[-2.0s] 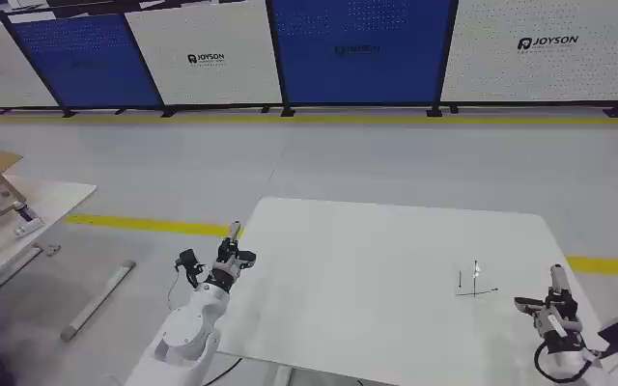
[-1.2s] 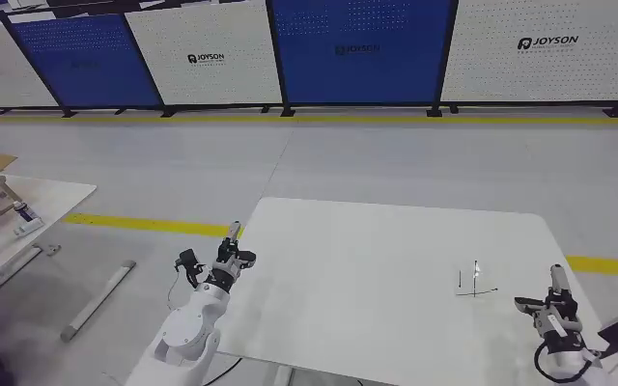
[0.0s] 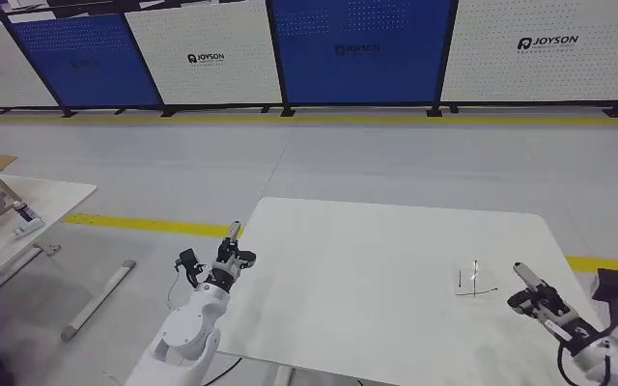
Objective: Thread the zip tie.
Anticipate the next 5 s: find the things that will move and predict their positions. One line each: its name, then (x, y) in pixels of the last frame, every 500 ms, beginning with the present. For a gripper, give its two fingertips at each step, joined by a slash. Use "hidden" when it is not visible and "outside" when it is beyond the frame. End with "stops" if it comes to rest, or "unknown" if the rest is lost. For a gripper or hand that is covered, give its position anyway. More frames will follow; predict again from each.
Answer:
robot's right gripper: (518, 265)/(514, 294) (483, 282)/(502, 305) (494, 280)/(507, 300) (465, 282)/(485, 299) (466, 281)/(486, 298) (502, 281)/(520, 294) (495, 280)/(520, 295) (484, 278)/(513, 302) (483, 268)/(513, 296) (475, 266)/(511, 298) (479, 272)/(511, 298)

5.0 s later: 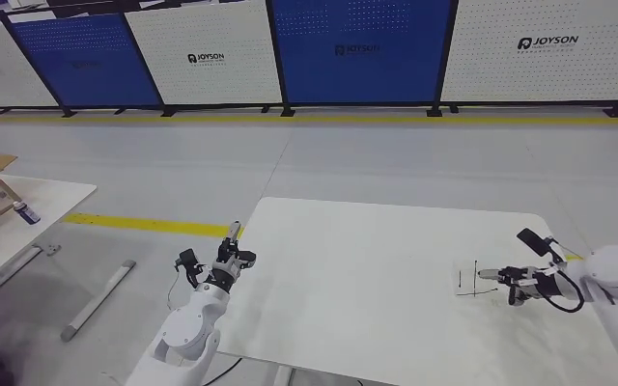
black zip tie: (478, 292) (478, 292) (478, 292) (478, 292) (478, 292) (479, 292) (484, 288) (493, 287) (481, 280) (459, 280) (435, 291)
robot's right gripper: (479, 272)/(511, 298) (488, 286)/(498, 293) (489, 285)/(501, 294) (488, 285)/(501, 294) (489, 286)/(498, 291) (494, 287)/(495, 288) (499, 284)/(500, 285) (513, 283)/(514, 284) (508, 278)/(509, 278) (460, 279)/(460, 279) (457, 280)/(458, 280)

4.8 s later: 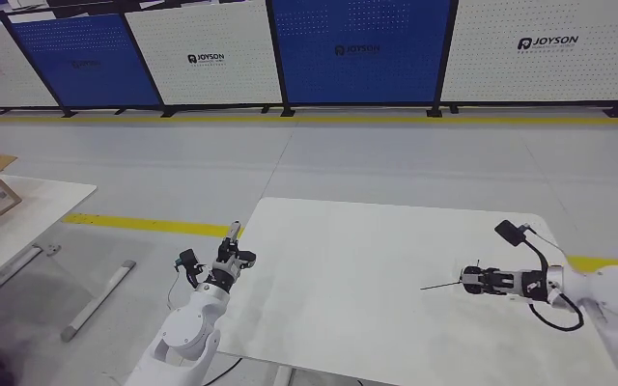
black zip tie: (444, 285) (422, 301) (391, 315) (392, 293) (396, 289) (395, 276) (397, 268) (397, 265) (396, 263) (396, 262) (386, 266)
robot's right gripper: (460, 279)/(461, 279) (437, 291)/(437, 291) (404, 303)/(404, 303) (407, 285)/(407, 284) (411, 281)/(411, 281) (409, 266)/(409, 265) (413, 261)/(414, 260) (408, 256)/(409, 256) (408, 256)/(409, 255) (408, 256)/(409, 255) (398, 261)/(399, 260)

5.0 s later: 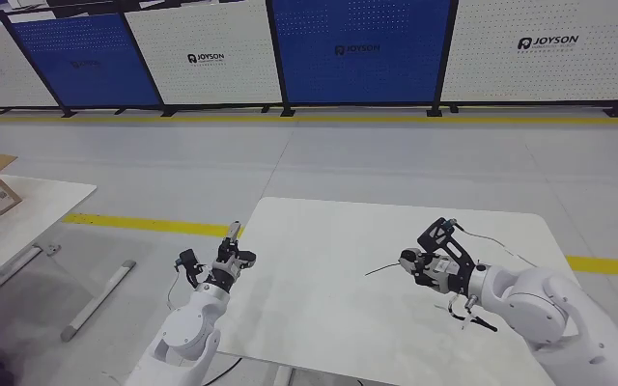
black zip tie: (386, 266) (386, 266) (382, 269) (377, 271) (373, 274) stops
robot's left gripper: (248, 253)/(236, 220) (287, 260)/(287, 223) (303, 276)/(308, 238) (336, 288)/(330, 239) (351, 302)/(344, 248) (363, 299)/(352, 242) (369, 296)/(359, 246) (374, 288)/(369, 259) (375, 284)/(372, 265) (375, 276)/(375, 275) (373, 274)/(373, 273)
robot's right gripper: (398, 261)/(399, 260) (398, 261)/(399, 260) (398, 262)/(398, 262) (381, 268)/(382, 267) (381, 268)/(382, 267) (381, 268)/(382, 267) (381, 268)/(382, 267) (381, 268)/(382, 267) (381, 268)/(382, 267) (381, 268)/(382, 267) (375, 282)/(395, 254)

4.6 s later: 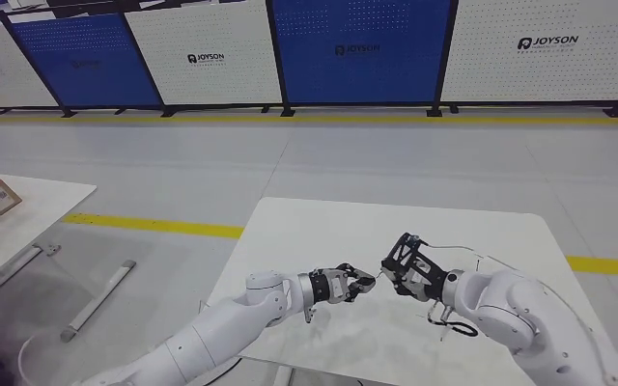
black zip tie: (374, 278) (370, 276) (366, 275) (362, 273) (365, 271) (367, 270) (370, 269) (370, 270) (371, 271) stops
robot's left gripper: (375, 276)/(375, 276) (372, 273)/(372, 273) (371, 277)/(371, 277) (362, 266)/(362, 266) (365, 261)/(365, 261) (368, 262)/(368, 261) (369, 261)/(369, 261) (370, 263)/(371, 262) (370, 262)/(370, 261) (370, 262)/(370, 262) (359, 276)/(374, 252)
robot's right gripper: (381, 269)/(382, 267) (377, 284)/(404, 250) (390, 287)/(421, 259) (395, 276)/(421, 260) (395, 274)/(410, 280) (392, 271)/(401, 284) (386, 270)/(390, 286) (390, 266)/(387, 286) (380, 273)/(380, 279) stops

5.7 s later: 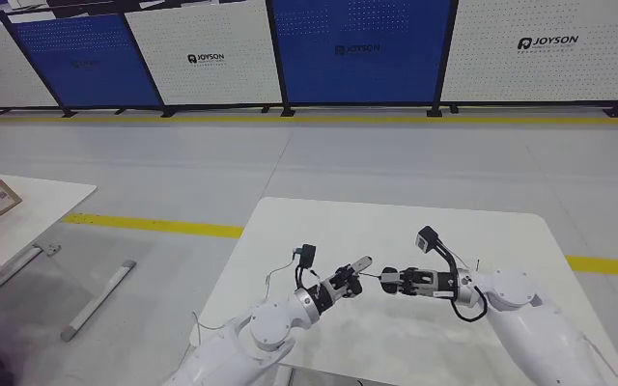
black zip tie: (369, 275) (369, 275) (368, 276) (368, 276) (368, 276) (368, 277) (368, 277) (367, 276) (363, 276) (358, 277) (354, 277)
robot's left gripper: (357, 280)/(371, 257) (353, 278)/(370, 256) (360, 278)/(371, 264) (368, 274)/(371, 269) (368, 270)/(370, 268) (370, 270)/(370, 269) (365, 276)/(373, 265) (370, 271)/(370, 270) (371, 271)/(371, 271) (361, 275)/(361, 274) (361, 273)/(361, 273)
robot's right gripper: (379, 278)/(379, 278) (379, 278)/(379, 279) (379, 278)/(379, 279) (379, 278)/(379, 279) (379, 278)/(379, 279) (379, 278)/(379, 279) (379, 278)/(379, 279) (379, 278)/(379, 279) (378, 278)/(378, 278) (412, 257)/(404, 275) (414, 257)/(405, 277)

